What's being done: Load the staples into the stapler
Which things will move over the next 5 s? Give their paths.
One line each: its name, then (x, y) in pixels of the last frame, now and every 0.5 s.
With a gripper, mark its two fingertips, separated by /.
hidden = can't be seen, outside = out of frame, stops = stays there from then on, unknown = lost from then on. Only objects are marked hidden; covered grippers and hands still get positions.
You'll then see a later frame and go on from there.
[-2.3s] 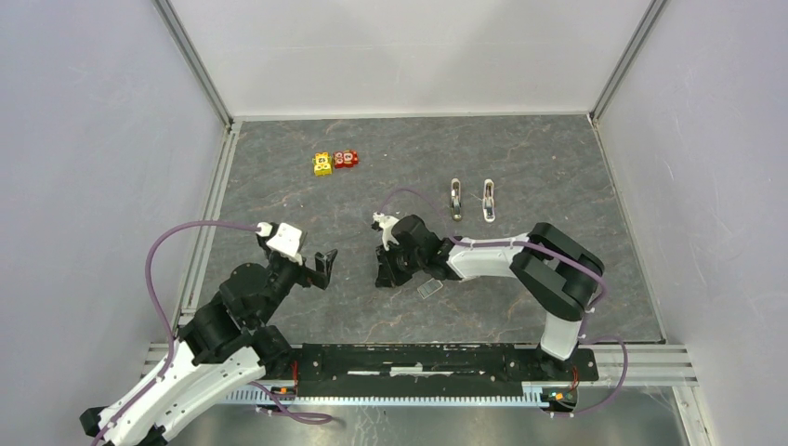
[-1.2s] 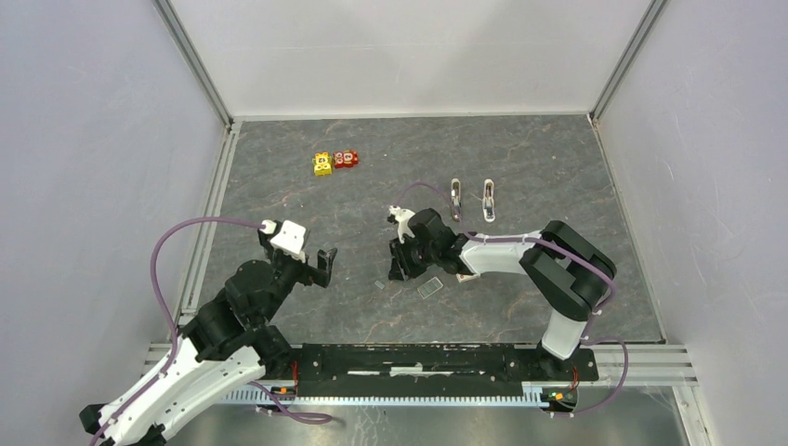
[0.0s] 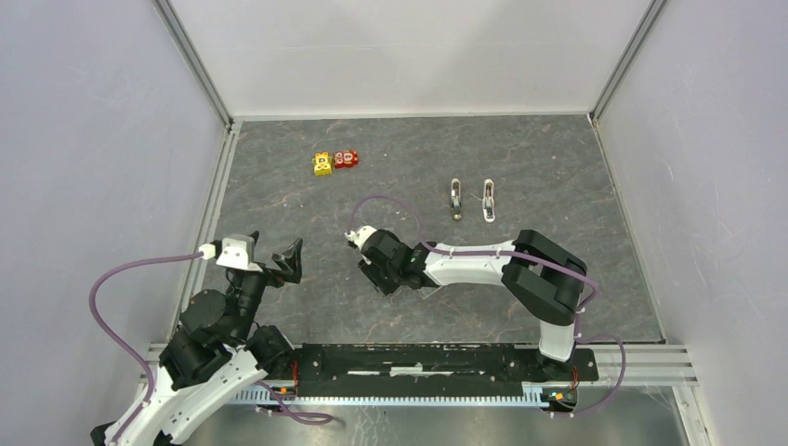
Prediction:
robot's left gripper: (259, 231)/(299, 237) (258, 231)/(299, 237) (264, 230)/(304, 238) (306, 233)/(341, 251) (322, 240)/(354, 261) stops
robot's right gripper: (377, 286)/(383, 280) (380, 281)/(383, 278) (400, 260)/(404, 258) (429, 237)/(433, 235) (473, 218)/(477, 218) (491, 208)/(495, 208) stops

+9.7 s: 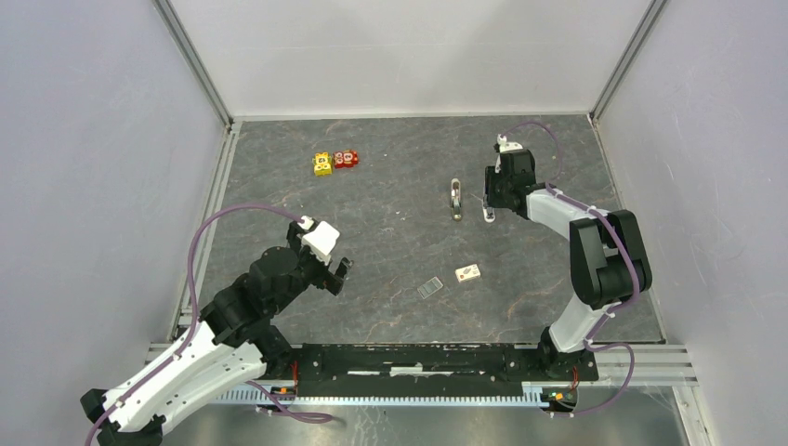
small white stapler: (489, 200) (489, 200) (489, 200) (489, 200) (489, 200) (489, 201) hidden hidden hidden (454, 227) (417, 233)
robot's left gripper: (321, 237)/(351, 260) (320, 237)/(351, 260) (320, 237)/(351, 260) (320, 236)/(351, 259) (319, 236)/(350, 259) (319, 236)/(350, 259) (317, 236)/(349, 259) (313, 236)/(346, 254) (323, 242)/(355, 248) (334, 248)/(356, 241) (341, 239)/(357, 229)
robot's right gripper: (487, 198)/(498, 198) (490, 199)/(501, 199) (491, 198)/(502, 199) (491, 201)/(502, 201) (490, 204)/(502, 204) (484, 209)/(500, 208) (482, 215)/(498, 214) (485, 213)/(494, 212) (489, 224)/(497, 222) (464, 235)/(472, 232) (429, 241)/(436, 237)

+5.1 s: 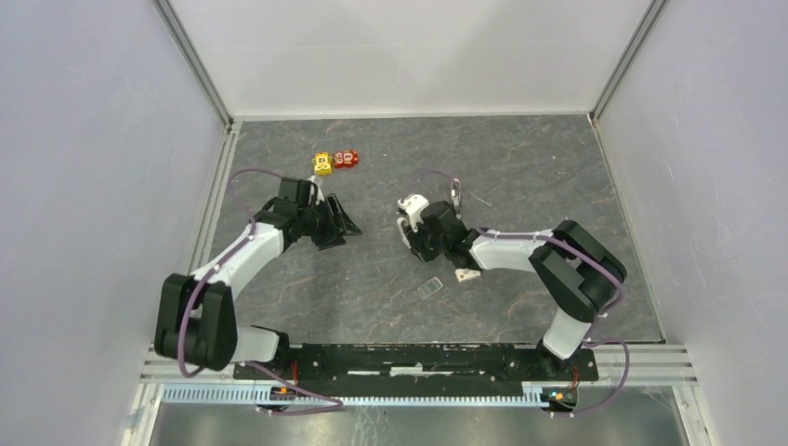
small white stapler: (406, 235) (382, 252) (382, 253) (383, 254) (389, 257) stops
robot's left gripper: (345, 240)/(359, 231) (354, 247)/(364, 239) (358, 246)/(367, 239) (368, 250)/(375, 245) (375, 252)/(382, 247) (377, 255)/(384, 250) (375, 256)/(382, 251) (374, 254)/(382, 248) (382, 254)/(389, 249) (386, 251)/(391, 248) (359, 219)/(371, 212)
robot's right gripper: (413, 249)/(419, 244) (391, 266)/(397, 258) (392, 261)/(397, 254) (395, 261)/(398, 258) (396, 261)/(398, 257) (396, 262)/(403, 253) (396, 256)/(408, 243) (393, 244)/(401, 238) (399, 253)/(404, 249) (400, 254)/(406, 250) (398, 252)/(409, 243)

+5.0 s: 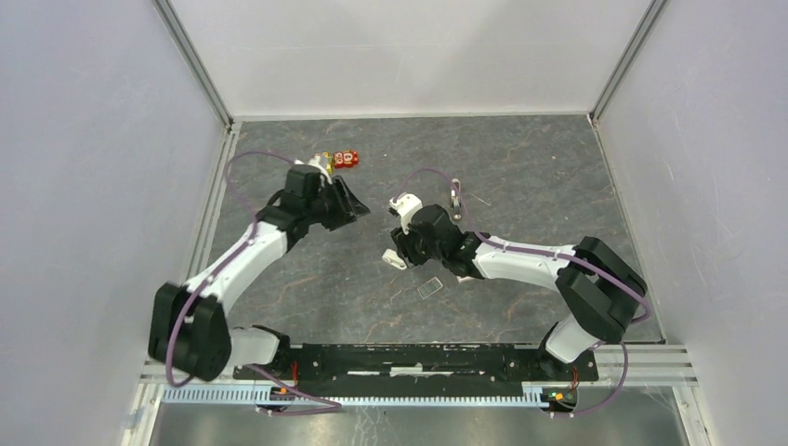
small white stapler: (394, 259) hidden hidden hidden (408, 212) stops
robot's left gripper: (356, 217)/(369, 211) (321, 224)/(340, 221) (313, 237)/(332, 235) (310, 239)/(330, 237) (308, 240)/(331, 238) stops
robot's right gripper: (398, 253)/(409, 243) (391, 261)/(402, 248) (396, 255)/(401, 249) (404, 215)/(411, 210) (409, 213)/(424, 204) (429, 263)/(441, 254) (424, 284)/(433, 276) stops

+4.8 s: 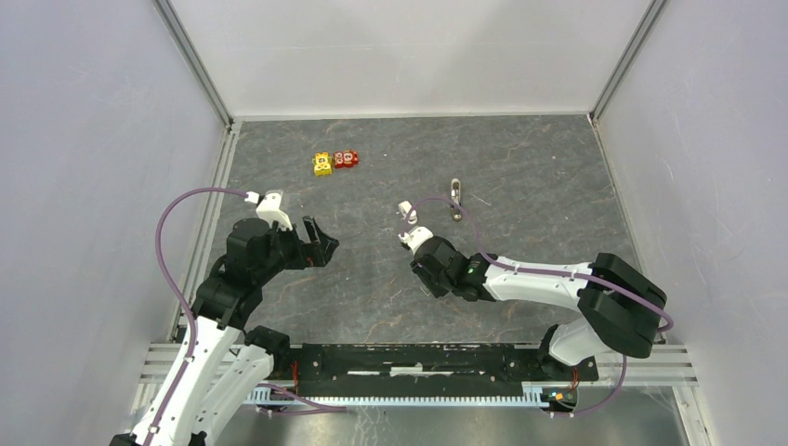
robot's left gripper: (305, 242)/(336, 241) (304, 242)/(335, 241) (303, 242)/(334, 240) (303, 242)/(334, 240) (303, 242)/(334, 240) (303, 242)/(334, 240) (308, 243)/(339, 241) (359, 261)/(379, 264) stops

